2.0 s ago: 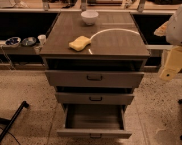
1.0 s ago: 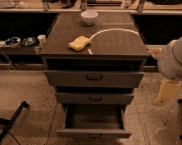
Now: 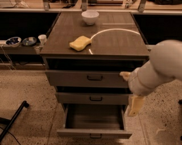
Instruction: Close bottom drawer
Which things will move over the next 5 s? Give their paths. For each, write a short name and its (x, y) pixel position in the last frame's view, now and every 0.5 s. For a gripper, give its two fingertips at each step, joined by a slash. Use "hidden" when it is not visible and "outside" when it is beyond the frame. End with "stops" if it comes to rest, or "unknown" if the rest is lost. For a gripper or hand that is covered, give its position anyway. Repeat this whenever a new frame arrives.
robot gripper: (120, 74)/(130, 116) (113, 94)/(125, 132) (111, 99)/(126, 135) (108, 100)/(117, 134) (106, 105)/(112, 136) (105, 107)/(111, 137) (106, 109)/(110, 138) (105, 115)/(107, 143) (103, 118)/(105, 144) (102, 125)/(104, 144) (105, 127)/(106, 144)

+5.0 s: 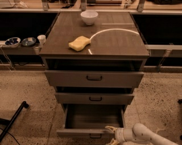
grey bottom drawer: (94, 122) (94, 122) (94, 122) (94, 121) (94, 120) (94, 119) (94, 118) (94, 117) (94, 116) (94, 113) (94, 111)
robot gripper: (105, 127)/(106, 144) (106, 131)/(107, 143) (105, 137)/(106, 139) (105, 135)/(105, 137) (104, 133)/(105, 135) (104, 131)/(104, 133) (103, 129)/(104, 131) (103, 128)/(103, 129) (102, 125)/(102, 126) (101, 119)/(102, 121) (101, 113)/(101, 115)

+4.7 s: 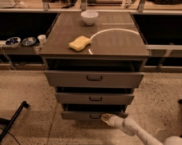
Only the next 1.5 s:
robot gripper: (101, 116)/(102, 118) (101, 111)/(101, 113) (102, 112)/(103, 113) (104, 114)/(105, 115)

